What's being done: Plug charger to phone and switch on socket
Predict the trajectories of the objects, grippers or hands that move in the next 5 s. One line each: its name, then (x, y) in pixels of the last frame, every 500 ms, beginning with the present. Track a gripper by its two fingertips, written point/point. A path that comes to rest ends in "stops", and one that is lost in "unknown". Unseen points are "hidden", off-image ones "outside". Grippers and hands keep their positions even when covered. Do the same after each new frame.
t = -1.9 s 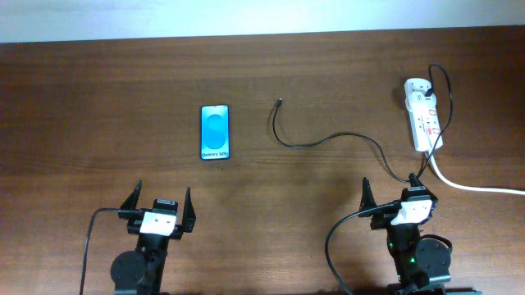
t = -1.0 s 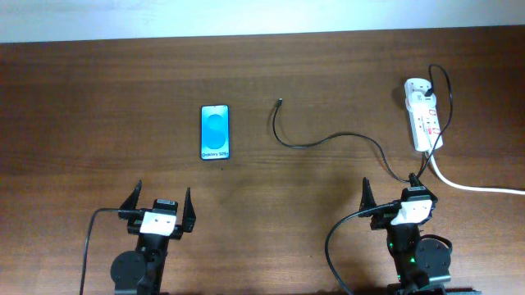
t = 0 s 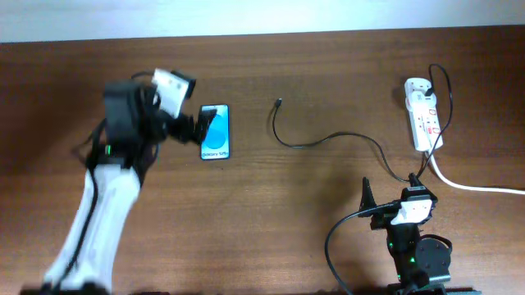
blue-screen smartphone: (215, 132) (215, 132) (215, 132) (216, 132) (216, 132) (217, 130) (217, 120) (217, 111) (237, 114) (258, 116) (249, 120)
robot's left gripper: (177, 95)/(213, 113) (193, 85)/(226, 101) (199, 108)/(233, 107) (202, 130)/(236, 128) (202, 133)/(235, 131) (204, 131)/(233, 130) (205, 129)/(232, 128) (203, 110)/(232, 109) (234, 126)/(257, 108) (253, 130)/(267, 104) (260, 129)/(273, 101)

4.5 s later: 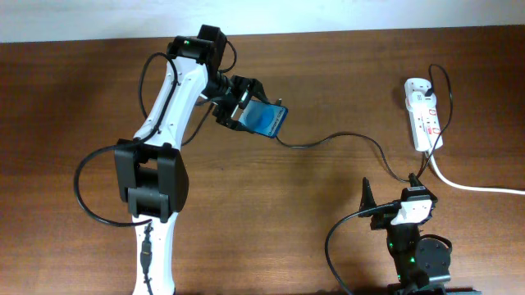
blue-screen smartphone: (258, 116) (249, 120) (240, 123) (243, 123) (256, 126) (264, 132) (265, 133) (274, 126) (281, 111) (280, 92) (278, 74)
robot's left gripper: (253, 130)/(267, 104) (260, 129)/(273, 101) (233, 130)/(256, 113) (226, 127)/(251, 112) (246, 136)/(260, 112) (257, 143)/(272, 120) (257, 142)/(272, 119) (262, 137)/(270, 123) (265, 114)/(286, 99) (270, 83)/(274, 67) (271, 66)/(276, 52)
robot's right gripper: (366, 179)/(410, 175) (366, 179)/(410, 175) (354, 179)/(396, 167) (314, 144)/(342, 125) (278, 124)/(296, 132) (279, 130)/(291, 137) (276, 131)/(286, 136) (278, 136)/(278, 136) (319, 95)/(320, 95) (312, 72)/(312, 72) (292, 72)/(292, 72)

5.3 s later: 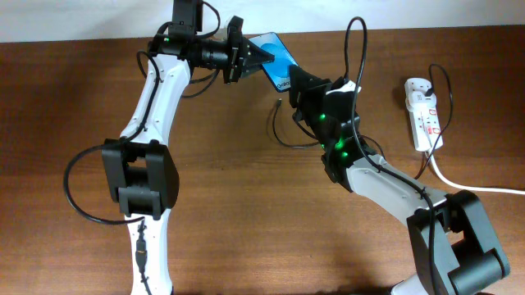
blue-screen smartphone: (276, 62) (278, 64) (279, 65) (259, 69) (239, 75) (240, 73) (241, 72) (245, 72) (252, 63) (257, 50) (260, 43)
black charger cable: (374, 142) (374, 142) (374, 142) (374, 142) (374, 142) (374, 142) (374, 142) (382, 144) (378, 144) (360, 140) (357, 137)
robot's left gripper: (272, 61)/(273, 58) (272, 62)/(273, 58) (273, 61)/(274, 59) (250, 55)/(250, 54) (235, 71)/(236, 70) (237, 66)/(237, 65) (237, 66)/(237, 65) (239, 65)/(239, 63) (261, 60)/(261, 59) (252, 29)/(253, 28) (256, 32)/(256, 30)
robot's right gripper: (292, 69)/(292, 70) (290, 72)/(290, 73) (283, 76)/(283, 81) (321, 66)/(327, 78) (281, 91)/(291, 97) (271, 110)/(279, 115) (267, 107)/(274, 111) (306, 104)/(306, 104) (318, 116)/(318, 116) (258, 104)/(258, 104) (265, 93)/(265, 94)

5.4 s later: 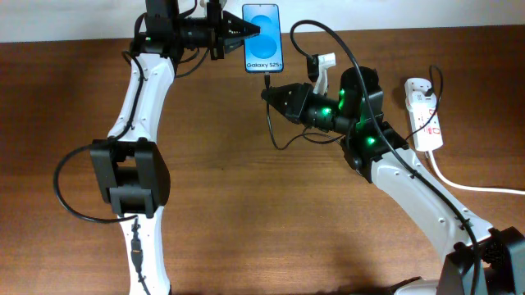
blue-screen smartphone: (262, 39) (264, 40) (266, 41) (267, 42) (265, 64) (249, 105) (246, 119) stops
black charger cable: (355, 134) (355, 135) (355, 136) (354, 137) (354, 146) (353, 150) stops
robot's left gripper: (259, 32)/(259, 31) (264, 33)/(264, 32) (264, 34)/(264, 33) (264, 35)/(264, 34) (262, 50)/(262, 49) (248, 104)/(248, 103) (240, 115)/(247, 113) (230, 118)/(241, 115) (179, 62)/(212, 58) (177, 68)/(214, 63) (177, 68)/(214, 63)
robot's right gripper: (265, 93)/(265, 93) (265, 94)/(265, 94) (267, 92)/(267, 92) (270, 87)/(273, 89) (278, 93)/(287, 98) (310, 115)/(333, 121) (319, 117)/(346, 121) (319, 117)/(346, 121) (409, 65)/(444, 81) (480, 97)/(510, 126) (452, 104)/(481, 127)

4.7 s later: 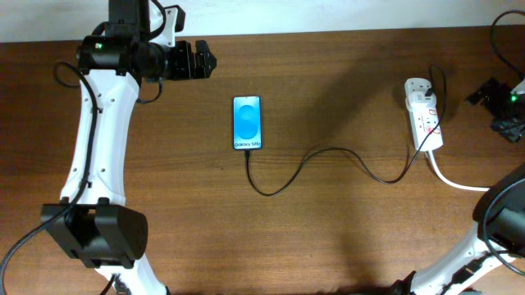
robot's right gripper: (467, 100)/(495, 126) (448, 108)/(478, 130) (438, 108)/(467, 130) (434, 111)/(460, 134) (430, 113)/(458, 135) (486, 95)/(518, 123) (407, 63)/(453, 66) (425, 111)/(484, 112) (423, 102)/(485, 87) (392, 136)/(446, 124) (376, 173)/(425, 163)

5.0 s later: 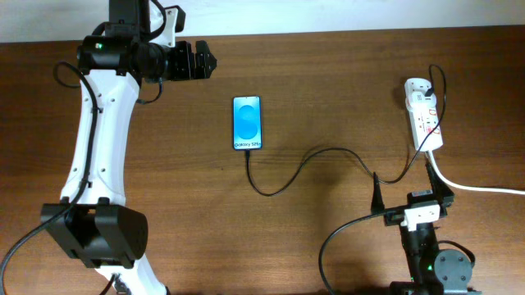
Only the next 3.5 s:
robot's left gripper: (177, 69)/(214, 64) (177, 69)/(214, 64) (177, 70)/(214, 65) (159, 82)/(200, 88) (145, 146)/(190, 159) (145, 175)/(191, 184) (145, 183)/(190, 190) (145, 183)/(190, 190)
robot's right gripper: (376, 173)/(425, 163) (360, 184)/(403, 171) stops

